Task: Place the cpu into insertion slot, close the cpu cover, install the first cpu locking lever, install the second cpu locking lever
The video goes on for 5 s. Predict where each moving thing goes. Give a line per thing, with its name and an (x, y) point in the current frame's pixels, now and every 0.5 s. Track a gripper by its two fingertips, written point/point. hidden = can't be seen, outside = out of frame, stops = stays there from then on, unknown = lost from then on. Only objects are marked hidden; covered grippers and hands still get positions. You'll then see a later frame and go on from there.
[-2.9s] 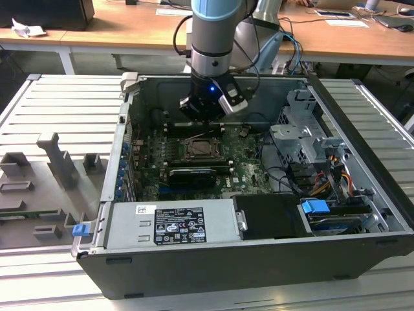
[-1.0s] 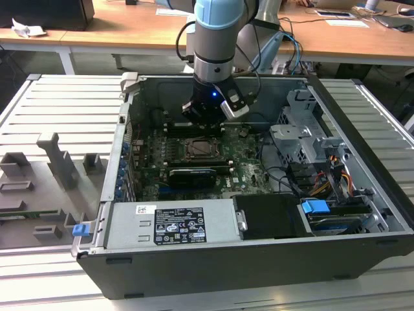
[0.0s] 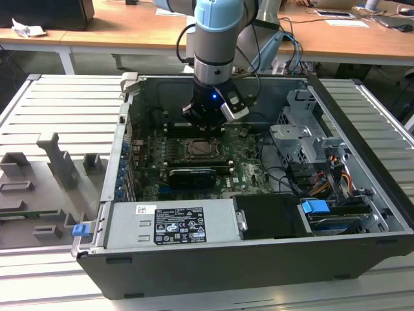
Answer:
gripper: (207, 137)/(207, 137) (207, 137)/(207, 137) (207, 137)/(207, 137) (207, 135)/(207, 135) (207, 135)/(207, 135) (208, 136)/(207, 136) (208, 136)/(208, 136) (208, 137)/(208, 137) (208, 138)/(208, 138) (208, 135)/(208, 135) (209, 128)/(209, 128)

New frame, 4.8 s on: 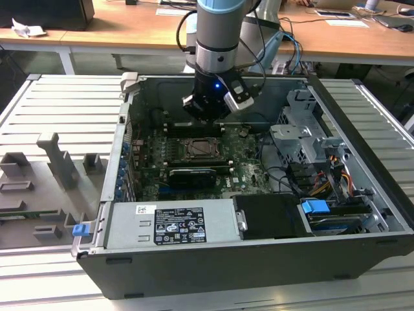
gripper: (209, 131)/(208, 131) (209, 127)/(209, 127) (209, 130)/(209, 130) (210, 132)/(210, 132) (210, 137)/(210, 137) (209, 143)/(209, 143) (210, 148)/(210, 148) (210, 152)/(210, 152) (201, 153)/(201, 153) (194, 157)/(194, 157) (191, 156)/(191, 156)

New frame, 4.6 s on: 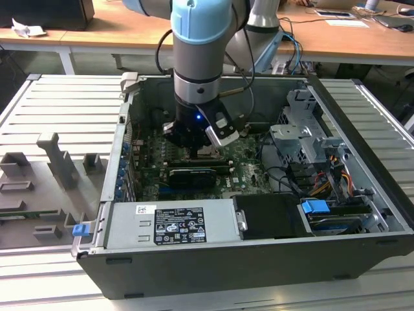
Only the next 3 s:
gripper: (194, 157)/(194, 157) (191, 156)/(190, 157) (188, 159)/(187, 159) (187, 159)/(187, 159) stops

